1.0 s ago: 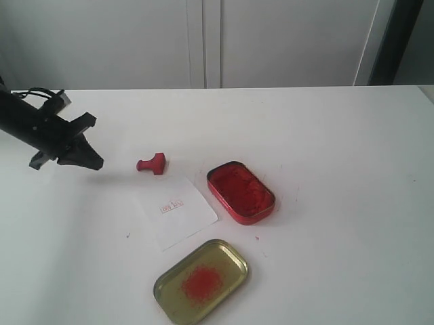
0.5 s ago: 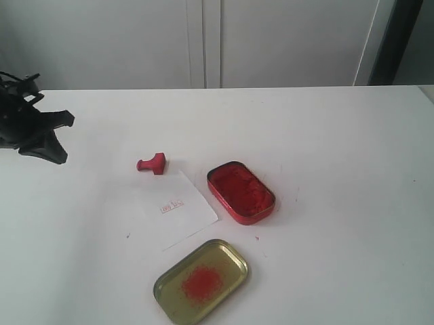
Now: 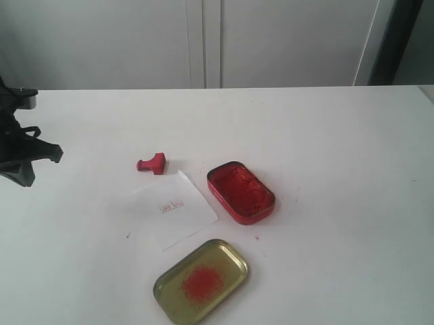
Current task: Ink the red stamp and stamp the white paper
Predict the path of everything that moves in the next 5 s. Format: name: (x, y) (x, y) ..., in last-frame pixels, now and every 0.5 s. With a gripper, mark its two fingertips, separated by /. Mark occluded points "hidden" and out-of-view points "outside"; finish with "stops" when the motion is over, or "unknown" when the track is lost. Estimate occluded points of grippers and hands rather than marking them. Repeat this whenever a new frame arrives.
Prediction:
robot's left gripper: (27, 181)/(30, 181) (5, 203)/(8, 203) outside outside outside outside outside outside outside outside outside

